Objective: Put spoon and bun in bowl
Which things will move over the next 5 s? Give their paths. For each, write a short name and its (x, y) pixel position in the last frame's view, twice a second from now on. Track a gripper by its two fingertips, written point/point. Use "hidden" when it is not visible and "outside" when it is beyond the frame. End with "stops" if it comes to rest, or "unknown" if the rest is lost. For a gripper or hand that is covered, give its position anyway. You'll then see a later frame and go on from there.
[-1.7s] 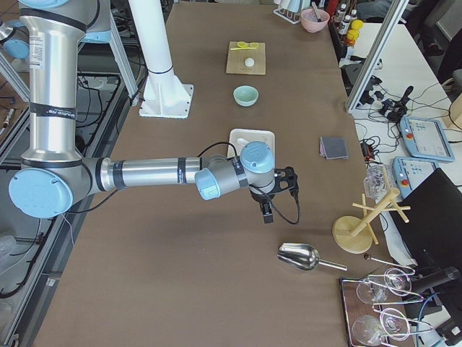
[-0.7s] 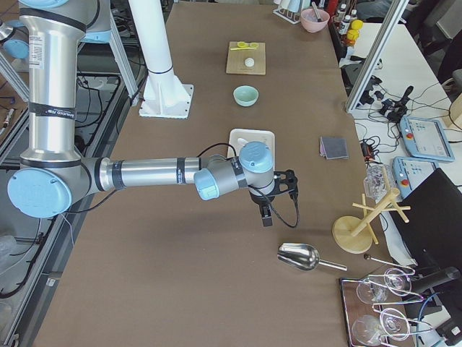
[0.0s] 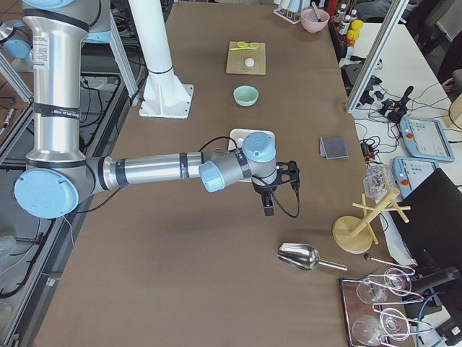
white spoon: (247, 142) hidden hidden hidden (247, 142) (248, 136) (249, 130) (253, 117) (259, 96) hidden hidden
robot's left gripper: outside outside outside outside outside outside outside outside outside outside/(260, 3) (261, 22)/(260, 26)
robot's right gripper: (267, 188)/(270, 211) (273, 161)/(273, 181) (265, 139)/(261, 155) (253, 139)/(249, 151) (253, 143)/(250, 150) (254, 143)/(252, 150) (254, 142)/(253, 145) (257, 116)/(256, 118) (258, 96)/(256, 98) (260, 92)/(256, 97) (258, 92)/(251, 105)

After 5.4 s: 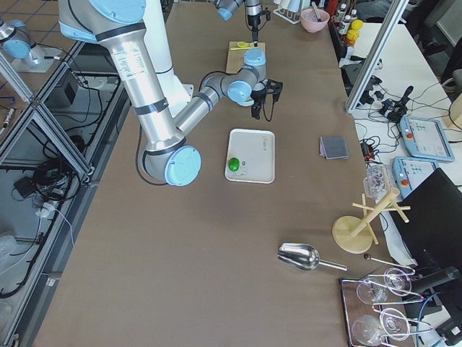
white round bun: hidden hidden (248, 64) (248, 70) (247, 79) (245, 88) (244, 95) stops
robot's left gripper: (255, 43)/(255, 48) (251, 56)/(250, 62) (248, 63)/(248, 66) (251, 69)/(251, 70) (247, 80)/(247, 81) (246, 80)/(244, 84) (258, 62)/(255, 67) (268, 29)/(263, 35) (264, 5)/(259, 10) outside outside
robot's right gripper: (263, 104)/(257, 118) (265, 114)/(261, 129) (265, 119)/(260, 133) (266, 120)/(261, 135) (268, 127)/(263, 141) (269, 129)/(264, 143) (272, 135)/(269, 150) (281, 157)/(280, 176) (288, 187)/(289, 209) (284, 195)/(287, 218) (284, 193)/(287, 217)

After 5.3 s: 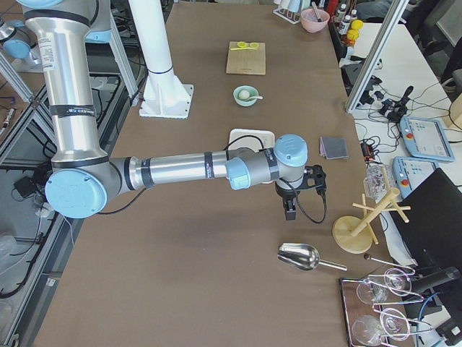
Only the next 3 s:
robot's right gripper: (285, 192)/(288, 216) (284, 198)/(288, 222) (283, 204)/(285, 228) (281, 204)/(284, 228) (278, 198)/(280, 222) (268, 204)/(268, 228) (262, 201)/(263, 224)

